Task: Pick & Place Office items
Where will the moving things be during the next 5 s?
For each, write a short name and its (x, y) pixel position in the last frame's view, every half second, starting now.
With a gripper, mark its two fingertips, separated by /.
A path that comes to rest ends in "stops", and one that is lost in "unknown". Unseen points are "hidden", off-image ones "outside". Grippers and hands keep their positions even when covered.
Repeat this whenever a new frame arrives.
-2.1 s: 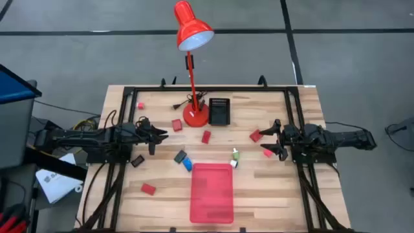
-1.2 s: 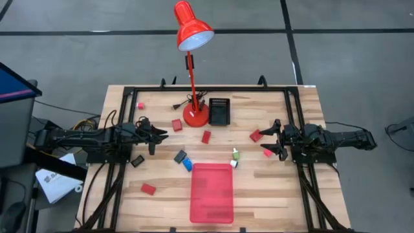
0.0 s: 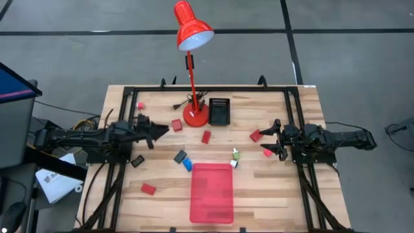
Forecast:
robot's left gripper: (169, 126)/(169, 129) (162, 117)/(160, 119) (166, 115)/(165, 115) (170, 117)/(169, 117) (170, 116)/(169, 117) (166, 113)/(165, 114) (159, 88)/(157, 93) (158, 101)/(162, 106) (146, 146)/(153, 155) (139, 156)/(147, 164) (157, 136)/(167, 141)
robot's right gripper: (260, 144)/(259, 133) (260, 143)/(259, 131) (265, 138)/(262, 129) (285, 120)/(277, 113) (292, 108)/(283, 104) (285, 105)/(277, 100) (270, 89)/(266, 81) (258, 106)/(266, 97) (264, 111)/(270, 101) (265, 106)/(270, 96) (264, 102)/(269, 93)

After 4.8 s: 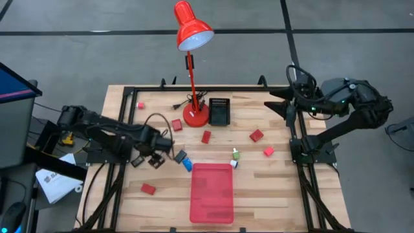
robot's left gripper: (146, 150)/(154, 158) (150, 113)/(161, 113) (154, 93)/(159, 86) (136, 105)/(139, 97) (144, 114)/(145, 106) (142, 105)/(143, 97) (142, 109)/(144, 101) (142, 109)/(143, 101) (139, 112)/(140, 104) stops
robot's right gripper: (264, 103)/(269, 93) (264, 106)/(268, 95) (265, 109)/(269, 99) (267, 112)/(271, 102) (264, 114)/(268, 105) stops

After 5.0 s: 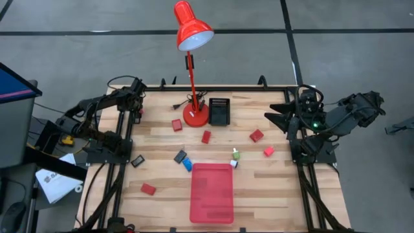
small pink-red charger with white plug: (140, 111) (141, 111) hidden hidden (137, 127) stops
robot's left gripper: (139, 114)/(140, 106) (141, 112)/(141, 106) (141, 110)/(142, 107) (141, 115)/(142, 113) (156, 111)/(158, 109) (184, 106)/(185, 108) (145, 103)/(149, 107) (134, 111)/(142, 114) (135, 128)/(144, 125) (133, 132)/(141, 127) (133, 129)/(140, 124)
robot's right gripper: (265, 115)/(270, 107) (265, 115)/(270, 107) (266, 117)/(270, 109) (266, 117)/(270, 109) (269, 111)/(274, 103) (271, 109)/(276, 102) (274, 114)/(278, 106) (275, 124)/(278, 114) (281, 131)/(282, 120) (284, 133)/(284, 123) (287, 137)/(286, 126)

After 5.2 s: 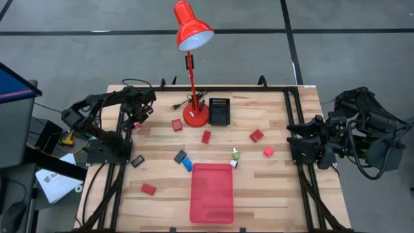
small pink-red charger with white plug: (137, 126) (137, 126) (136, 126) (140, 125) (143, 124) (147, 125) (149, 124) hidden hidden (200, 165) (200, 165)
robot's left gripper: (133, 130)/(139, 125) (135, 131)/(141, 127) (136, 131)/(143, 128) (153, 137)/(160, 134) (147, 126)/(151, 120) (141, 126)/(146, 121) (146, 126)/(150, 120) (155, 124)/(159, 121) (186, 153)/(189, 153) (202, 159)/(204, 164) (198, 166)/(199, 171)
robot's right gripper: (288, 139)/(287, 128) (290, 137)/(289, 127) (290, 135)/(289, 125) (290, 134)/(290, 124) (291, 134)/(290, 123) (292, 133)/(291, 123) (292, 132)/(291, 123) (293, 129)/(292, 119) (296, 119)/(296, 110) (296, 119)/(296, 110) (295, 122)/(295, 113)

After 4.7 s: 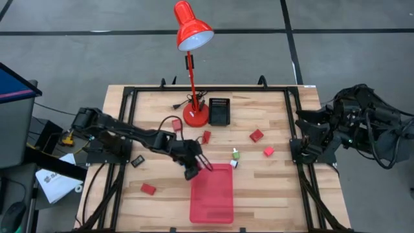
small pink-red charger with white plug: (200, 165) (200, 165) (200, 166) (201, 168) (203, 175) (200, 185) stops
robot's left gripper: (198, 165)/(200, 170) (200, 162)/(201, 167) (199, 164)/(200, 170) (201, 165)/(201, 171) (200, 162)/(202, 172) (183, 155)/(186, 165) (179, 147)/(187, 151) (171, 125)/(181, 125) (175, 127)/(186, 127) (174, 126)/(185, 126) (171, 127)/(183, 126)
robot's right gripper: (296, 121)/(296, 112) (295, 122)/(295, 113) (295, 122)/(296, 113) (294, 125)/(295, 115) (294, 125)/(295, 115) (294, 124)/(295, 115) (294, 125)/(295, 115) (293, 124)/(294, 114) (293, 126)/(294, 116) stops

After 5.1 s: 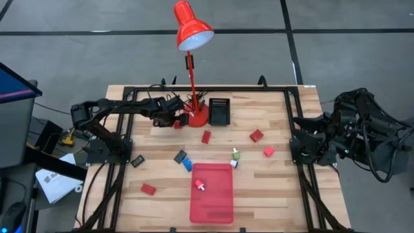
dark red charger: (177, 124) (178, 123) (178, 123) (183, 136) (189, 151) (202, 169) (214, 181) (218, 184) stops
robot's left gripper: (172, 125)/(184, 125) (171, 124)/(183, 123) (172, 127)/(183, 125) (174, 127)/(181, 127) (185, 157)/(191, 159) (201, 175)/(205, 181) (205, 165)/(208, 176) (191, 125)/(197, 133) (187, 121)/(192, 129) (186, 117)/(190, 126) (186, 117)/(189, 126)
robot's right gripper: (292, 129)/(293, 119) (292, 129)/(293, 119) (292, 129)/(293, 119) (292, 129)/(293, 119) (288, 126)/(290, 116) (287, 121)/(290, 113) (284, 132)/(286, 122) (276, 161)/(286, 159) (265, 145)/(276, 149) (265, 149)/(276, 155) (265, 149)/(275, 155)

